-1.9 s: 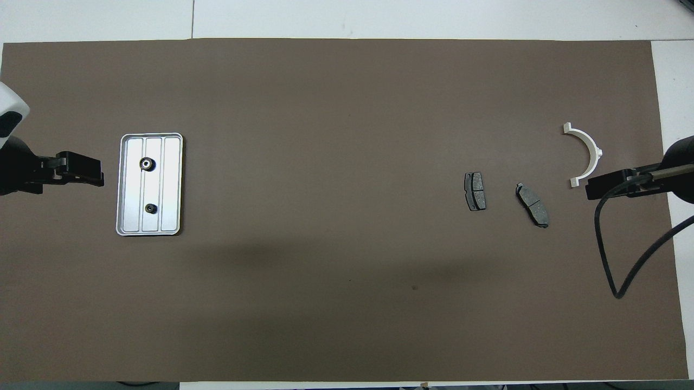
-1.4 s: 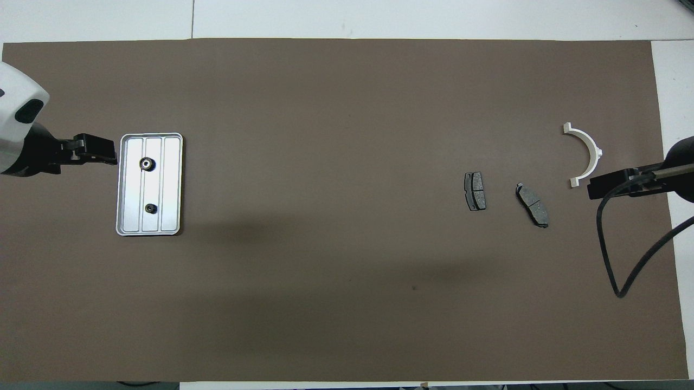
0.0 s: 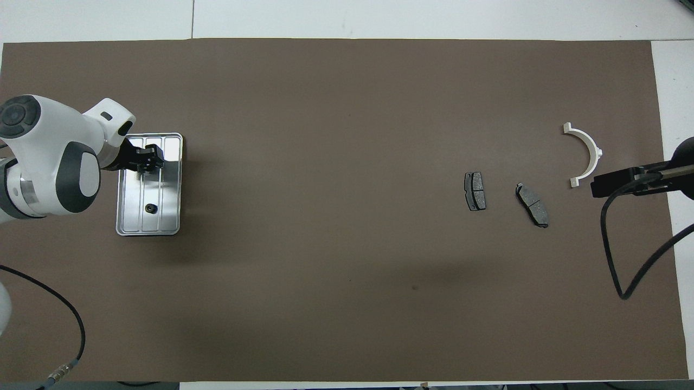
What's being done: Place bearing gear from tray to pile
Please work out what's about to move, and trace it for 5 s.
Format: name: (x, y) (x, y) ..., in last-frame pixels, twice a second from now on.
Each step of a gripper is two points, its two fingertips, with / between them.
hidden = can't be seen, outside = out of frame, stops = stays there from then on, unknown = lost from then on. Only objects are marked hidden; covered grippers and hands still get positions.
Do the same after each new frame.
larger black bearing gear with silver centre: (147, 165) hidden hidden hidden (304, 178) (304, 178) hidden hidden hidden hidden hidden
smaller black bearing gear: (151, 208) hidden hidden hidden hidden (151, 208) (151, 208) (152, 208) (148, 199) (130, 179) (128, 172)
robot's left gripper: (157, 162)/(134, 166) (161, 153)/(147, 156) (308, 159)/(295, 165) (309, 173)/(291, 182) (254, 172)/(217, 185) (164, 195)/(134, 198) (157, 200)/(133, 203) (160, 204)/(137, 207) (154, 207)/(145, 208) (124, 181)/(114, 183) (132, 179)/(121, 181)
robot's right gripper: (658, 182)/(596, 189) (650, 182)/(588, 191) (651, 182)/(588, 191) (645, 185)/(583, 190) (518, 186)/(464, 180) (399, 182)/(355, 169) (332, 180)/(295, 165) (319, 183)/(283, 171) (319, 183)/(285, 172) (316, 181)/(288, 172) (309, 178)/(296, 174)

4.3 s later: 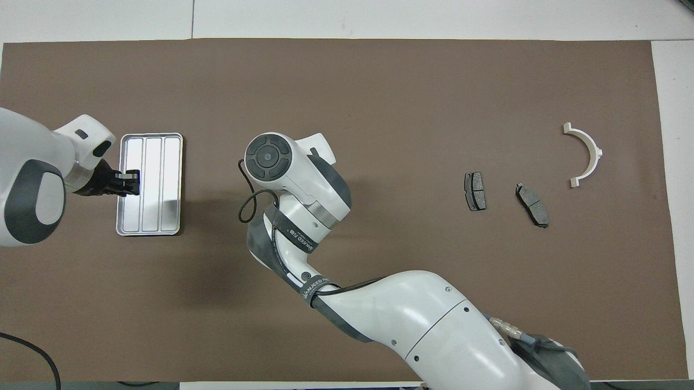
smaller black bearing gear: (133, 183) (124, 172) (136, 171) (172, 163) (314, 148) (311, 150) (307, 156) (300, 163) (298, 165) hidden hidden
robot's left gripper: (135, 190)/(125, 192) (128, 179)/(117, 181) (134, 179)/(124, 181) (204, 166)/(194, 169) (303, 157)/(294, 160) (299, 159)/(291, 163) (303, 157)/(282, 166) (163, 133)/(119, 151) (94, 167)/(40, 181) (97, 172)/(43, 185) (99, 173)/(44, 184)
robot's right gripper: (318, 181)/(286, 171) (311, 178)/(294, 173) (322, 171)/(309, 167) (477, 106)/(460, 108) (528, 103)/(513, 106) (523, 118)/(509, 121) (524, 119)/(510, 122) (489, 127)/(448, 128) (359, 182)/(318, 172) (322, 179)/(284, 169) (325, 182)/(290, 174)

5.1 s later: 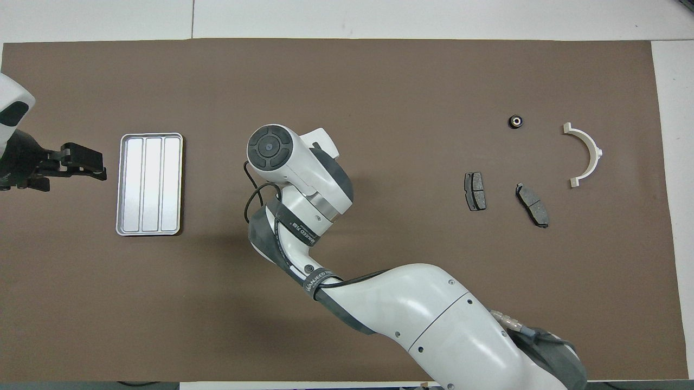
robot's left gripper: (99, 173)/(45, 184) (105, 171)/(51, 181) (95, 163)/(38, 173) stops
robot's right gripper: (326, 182)/(291, 174) (327, 174)/(295, 166) (317, 167)/(299, 163) (316, 162)/(301, 158) (316, 159)/(304, 156) (370, 133)/(360, 132) (443, 101)/(432, 103) (487, 103)/(477, 106) (482, 119)/(473, 121) (483, 124)/(470, 127) (500, 117)/(464, 125)

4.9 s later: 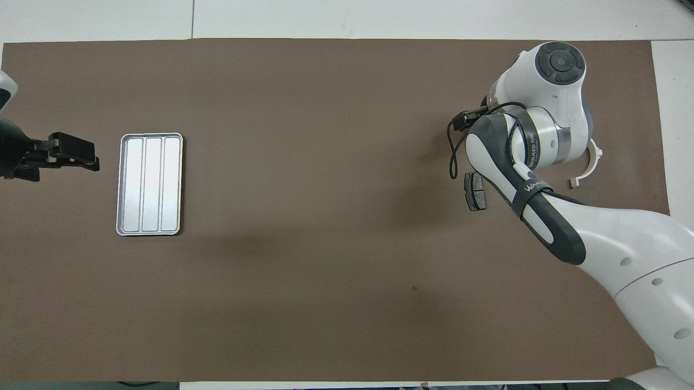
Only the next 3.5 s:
robot's right gripper: (498, 118)/(463, 126) (520, 109)/(481, 116) (542, 107)/(500, 113) (611, 133)/(554, 140) (662, 168)/(597, 173) (657, 168)/(594, 172) (666, 163)/(601, 168) (665, 164)/(600, 168)

